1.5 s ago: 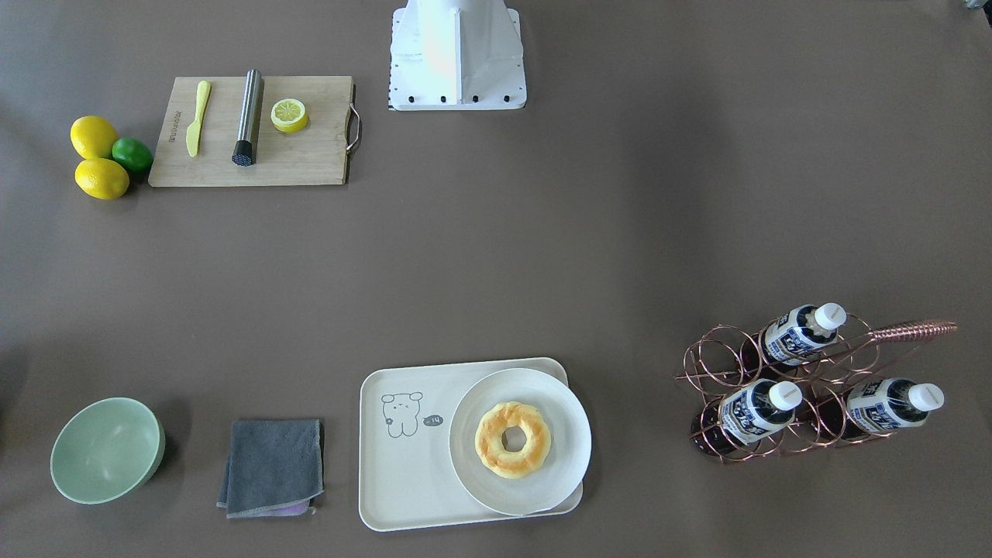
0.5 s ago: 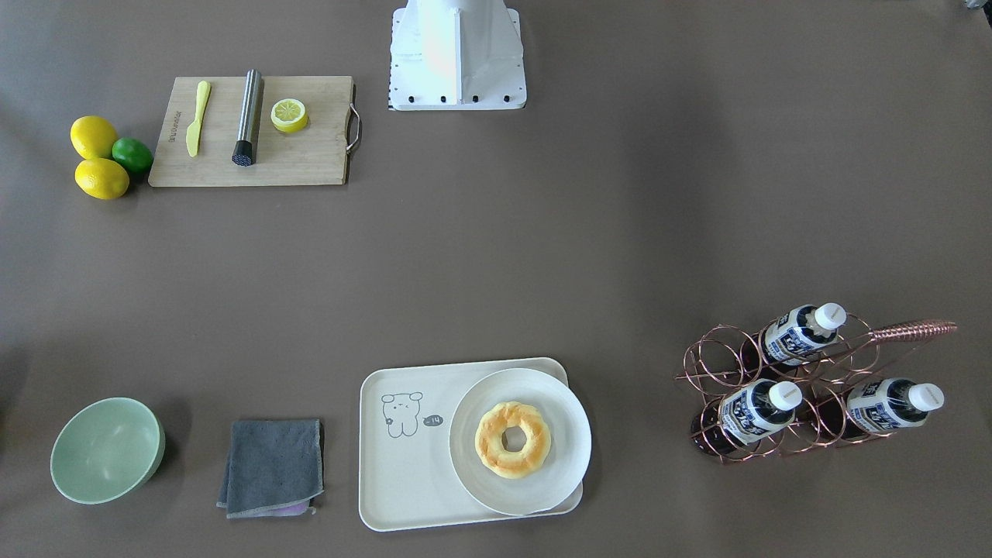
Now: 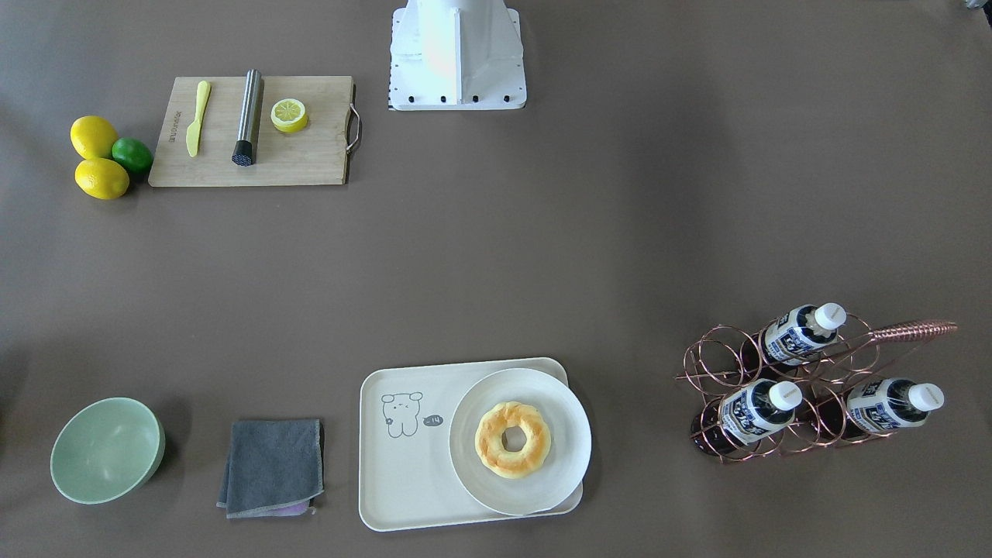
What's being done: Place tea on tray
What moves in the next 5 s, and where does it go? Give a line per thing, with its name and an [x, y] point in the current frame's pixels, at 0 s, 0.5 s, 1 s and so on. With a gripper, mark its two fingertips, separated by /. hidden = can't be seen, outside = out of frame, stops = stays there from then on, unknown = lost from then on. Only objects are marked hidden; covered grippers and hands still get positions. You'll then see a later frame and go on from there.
robot's left gripper: outside outside outside/[939, 158] [943, 205]/[879, 200] [878, 281]/[810, 278] [855, 311]/[790, 310] [844, 313]/[787, 312] [840, 310]/[787, 309] [845, 311]/[793, 309] [847, 311]/[802, 310] [838, 315]/[816, 314]

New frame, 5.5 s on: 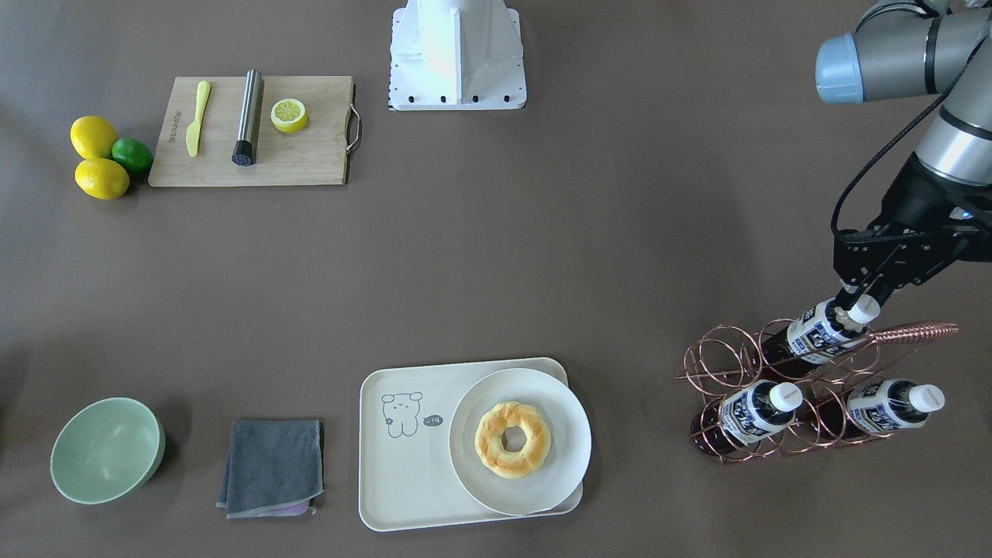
dark tea bottle with white cap: [814, 336] [773, 276] [732, 216] [675, 178] [588, 187] [500, 195] [467, 200] [463, 201] stops
robot's left gripper: [866, 306]/[843, 306] [933, 234]/[908, 234] [881, 136]/[855, 136] [702, 114]/[677, 114] [560, 133]/[535, 135] [492, 151]/[469, 154] [471, 158]/[449, 160] [471, 165]/[450, 167] [475, 163]/[444, 165] [517, 144]/[453, 146] [611, 149]/[546, 146]
robot's right gripper: outside outside outside outside outside [52, 211]/outside [64, 207]/outside [66, 204]/outside [69, 199]/[1, 215] [127, 189]/[62, 202] [289, 155]/[224, 165]

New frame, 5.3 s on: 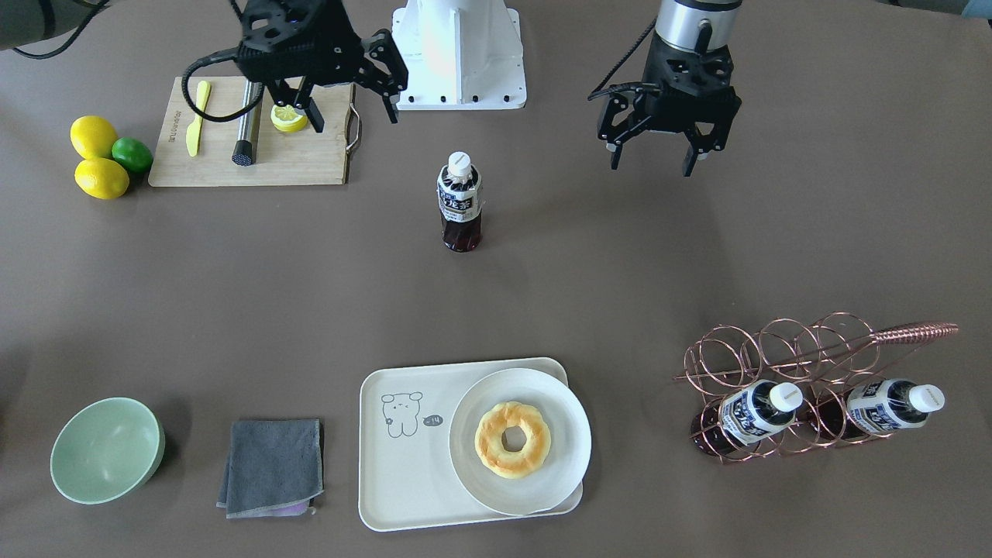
dark tea bottle with white cap: [459, 203] [459, 203] [459, 203] [459, 203] [459, 203] [459, 203] [453, 207] [443, 214] [429, 274] [409, 386] [395, 434]
robot's left gripper: [678, 172]/[612, 165] [765, 187]/[701, 175] [809, 182]/[744, 172] [810, 180]/[745, 170] [809, 179]/[744, 168] [808, 178]/[743, 167] [806, 177]/[742, 166] [809, 175]/[744, 163] [890, 152]/[822, 140] outside/[922, 120] outside/[943, 110]
robot's right gripper: [392, 125]/[324, 134] [475, 117]/[409, 122] [507, 146]/[449, 150] [493, 175]/[438, 178] [487, 178]/[449, 181] [486, 177]/[449, 179] [478, 176]/[454, 178] [470, 170]/[446, 171] [427, 236]/[399, 238] [423, 377]/[392, 378] [407, 437]/[377, 438]

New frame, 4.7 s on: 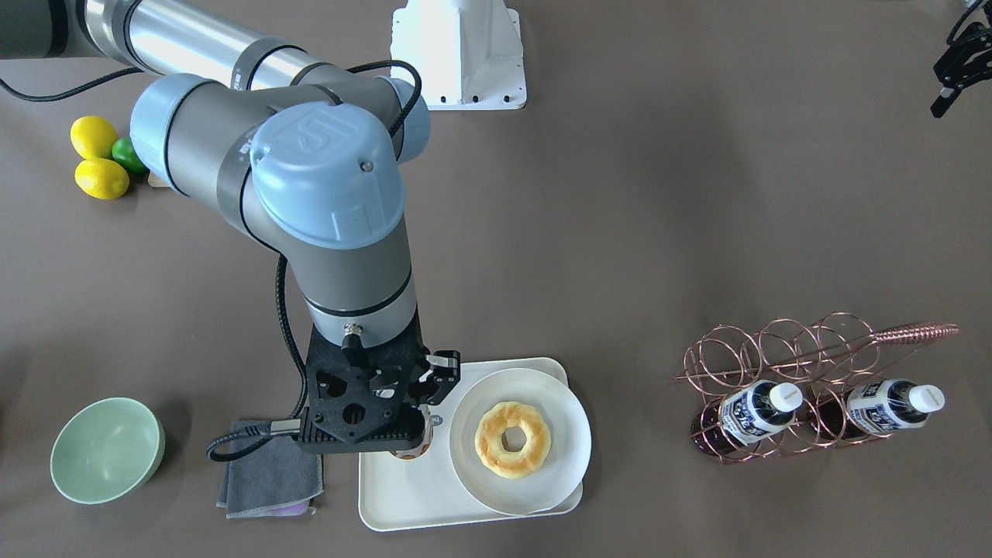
robot's left gripper: outside/[937, 114] outside/[943, 110] outside/[943, 111] outside/[943, 111] outside/[943, 111] outside/[943, 115] outside/[946, 129] outside/[971, 148] outside/[987, 149] outside/[987, 144] outside
robot's right gripper: [415, 411]/[384, 412] [405, 440]/[375, 442] [410, 438]/[380, 440] [409, 437]/[380, 439] [415, 431]/[373, 435] [406, 409]/[322, 418] [217, 303]/[127, 317] [36, 224]/outside outside outside outside

